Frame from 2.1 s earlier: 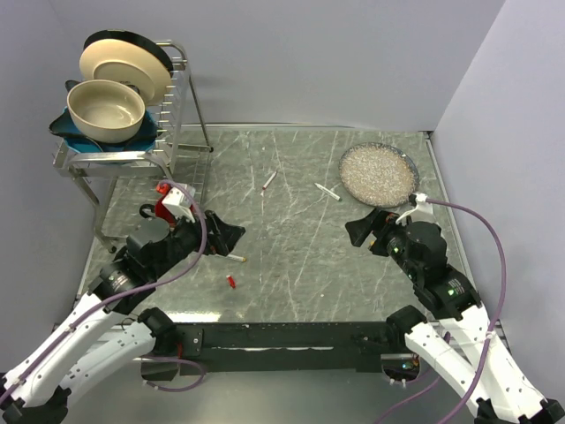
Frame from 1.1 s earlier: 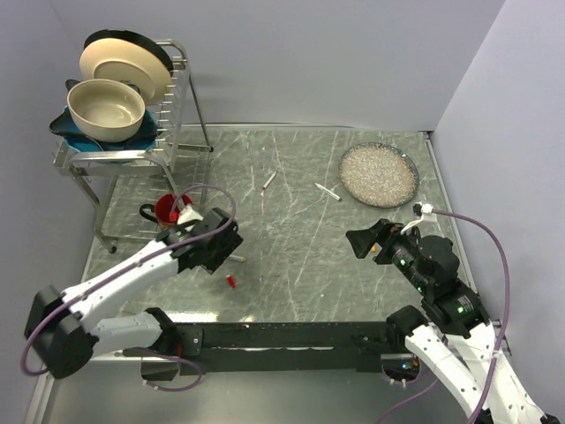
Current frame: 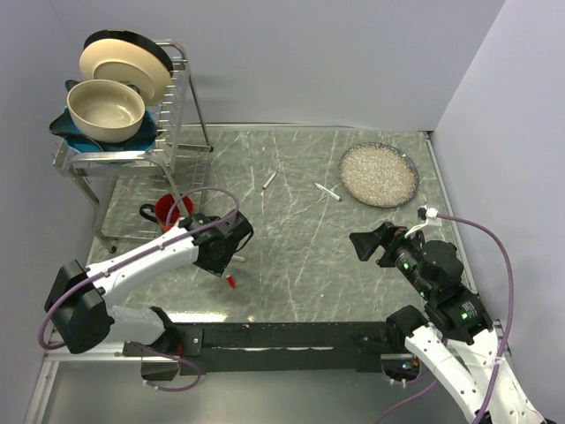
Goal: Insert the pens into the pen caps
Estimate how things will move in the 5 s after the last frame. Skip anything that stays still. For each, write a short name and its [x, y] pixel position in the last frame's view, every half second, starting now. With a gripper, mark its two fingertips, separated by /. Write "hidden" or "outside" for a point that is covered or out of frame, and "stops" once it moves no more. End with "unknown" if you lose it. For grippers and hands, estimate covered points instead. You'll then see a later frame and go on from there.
white pen with yellow tip: [228, 256] [228, 256] [228, 256] hidden [228, 256] hidden hidden [306, 255] [315, 255] stops
robot's left gripper: [221, 267]/[229, 251] [223, 273]/[232, 259] [232, 270]/[241, 256] [233, 267]/[242, 254] [234, 263]/[240, 255] [238, 261]/[239, 260] [288, 266]/[290, 266] [300, 269]/[301, 269] [310, 268]/[311, 268] [309, 267]/[316, 272] [320, 270]/[325, 274]
robot's right gripper: [352, 233]/[376, 235] [353, 234]/[378, 236] [354, 234]/[378, 236] [354, 235]/[378, 236] [354, 235]/[378, 236] [353, 236]/[377, 237] [343, 239]/[365, 243] [326, 238]/[341, 241] [317, 235]/[327, 238] [317, 240]/[317, 240] [316, 243]/[317, 242]

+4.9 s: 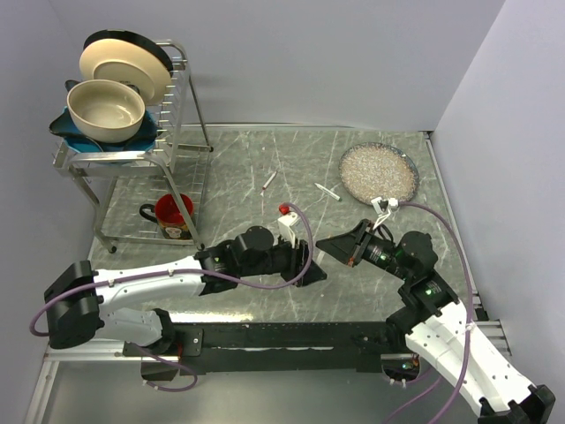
white pen with yellow tip: [319, 261] [287, 245] [256, 229] [251, 226] [244, 224] stops
yellow pen cap: hidden hidden [373, 246] [373, 246] [373, 248] [373, 251] [371, 250] [371, 250] [371, 250] [370, 252] [363, 254]
robot's left gripper: [318, 269]/[325, 275] [313, 265]/[315, 267] [267, 239]/[269, 241] [259, 243]/[261, 244] [253, 238]/[255, 240] [250, 241]/[252, 242] [249, 240]/[252, 241] [249, 240]/[251, 241] [249, 240]/[252, 241] [248, 239]/[251, 240] [245, 237]/[248, 238]
robot's right gripper: [317, 242]/[318, 241] [314, 237]/[328, 234] [349, 202]/[378, 211] [366, 232]/[382, 235] [361, 235]/[374, 239] [344, 249]/[356, 252] [361, 228]/[368, 240] [374, 239]/[377, 254] [374, 247]/[376, 261] [374, 250]/[375, 256] [365, 250]/[367, 252]

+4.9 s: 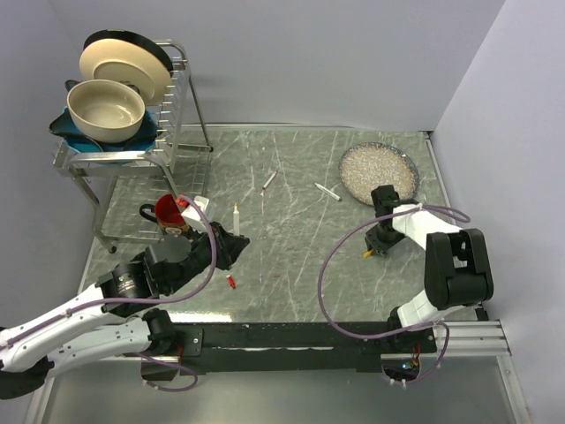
white pen with yellow tip: [236, 222] [257, 239] [278, 256] [294, 261] [305, 260] [309, 259] [309, 258] [306, 259] [297, 253] [288, 248] [281, 250]
yellow pen cap: [368, 254] [350, 257] [333, 253] [321, 240] [316, 234] [316, 234] [315, 237] [310, 243] [301, 238] [292, 232] hidden
robot's left gripper: [245, 237]/[248, 238] [258, 251]/[261, 252] [280, 270]/[282, 271] [296, 277]/[298, 278] [310, 277]/[312, 278] [312, 277]/[314, 278] [312, 277]/[314, 278] [310, 276]/[312, 277] [304, 273]/[306, 274] [294, 264]/[295, 266] [289, 268]/[290, 270]
robot's right gripper: [371, 251]/[373, 253] [339, 253]/[342, 254] [335, 251]/[338, 252] [321, 231]/[323, 232] [317, 224]/[319, 224] [317, 226]/[318, 227] [316, 228]/[318, 229] [311, 235]/[312, 235] [308, 240]/[311, 238] [309, 233]/[315, 221] [276, 227]/[284, 215]

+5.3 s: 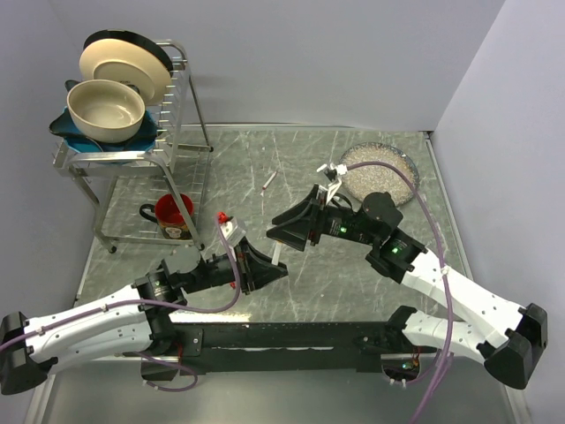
white pen with yellow tip: [277, 252] [279, 252] [279, 253] [279, 254] [277, 257] [277, 264] [279, 273] [278, 279] [273, 281] [272, 269] [275, 251]
robot's left gripper: [286, 268]/[287, 270] [287, 269]/[288, 272] [287, 269]/[288, 272] [287, 270]/[288, 273] [284, 270]/[285, 272] [282, 280]/[283, 282] [284, 286]/[285, 288] [283, 291]/[284, 293] [277, 294]/[277, 297] [272, 295]/[272, 297] [276, 267]/[276, 269]
robot's right gripper: [267, 231]/[273, 219] [264, 230]/[267, 222] [266, 228]/[267, 224] [266, 232]/[266, 231] [263, 234]/[265, 233] [264, 247]/[265, 245] [267, 253]/[268, 252] [267, 259]/[269, 258] [261, 262]/[262, 261] [257, 260]/[259, 259] [271, 248]/[276, 246]

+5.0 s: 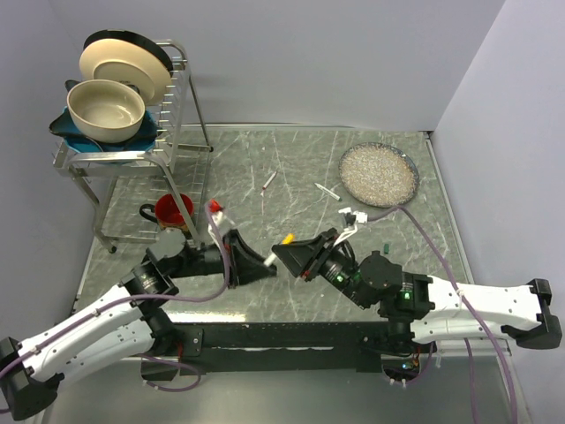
white pen with yellow tip: [275, 253] [270, 227] [290, 242] hidden hidden [303, 263] stops
yellow pen cap: [288, 239] [278, 212] [294, 230] hidden hidden hidden [305, 246] stops
robot's left gripper: [276, 268]/[276, 270] [272, 241]/[273, 242] [289, 258]/[291, 259] [302, 261]/[305, 260] [298, 269]/[302, 268] [295, 269]/[303, 267] [269, 241]/[296, 238] [229, 238]/[254, 242] [222, 241]/[249, 248] [210, 238]/[237, 243] [207, 237]/[233, 241]
robot's right gripper: [272, 247]/[277, 245] [279, 259]/[293, 251] [318, 255]/[331, 253] [332, 260]/[345, 259] [341, 259]/[355, 260] [343, 260]/[357, 261] [352, 225]/[374, 225] [328, 185]/[353, 185] [309, 189]/[327, 186] [307, 179]/[325, 174] [313, 194]/[329, 189]

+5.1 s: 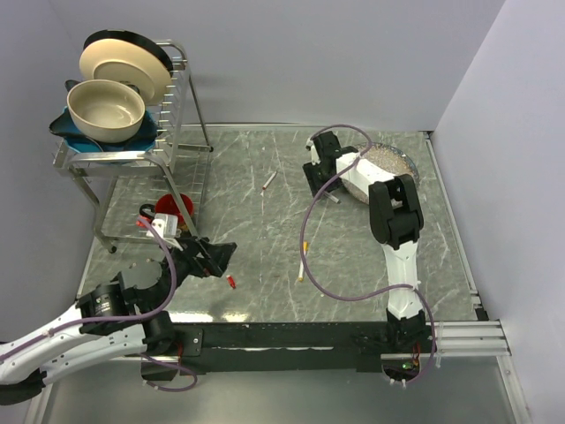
white pen with green tip: [328, 193] [322, 197] [320, 217] [316, 234] [309, 240] [302, 241] [297, 245] [289, 245] [266, 242] [250, 243] [255, 248]
robot's left gripper: [208, 238]/[235, 243] [234, 247]/[258, 254] [257, 262]/[279, 268] [269, 261]/[290, 266] [275, 258]/[294, 263] [283, 256]/[300, 262] [293, 252]/[304, 257] [300, 254]/[301, 255] [270, 247]/[271, 247] [260, 254]/[261, 255] [257, 255]/[258, 255]
robot's right gripper: [315, 195]/[328, 190] [320, 194]/[323, 194] [320, 208]/[322, 208] [314, 239]/[317, 238] [307, 233]/[310, 233] [299, 232]/[302, 232] [293, 242]/[295, 242] [295, 241]/[301, 241] [326, 213]/[339, 217] [383, 227]/[394, 235] [383, 242]/[392, 246]

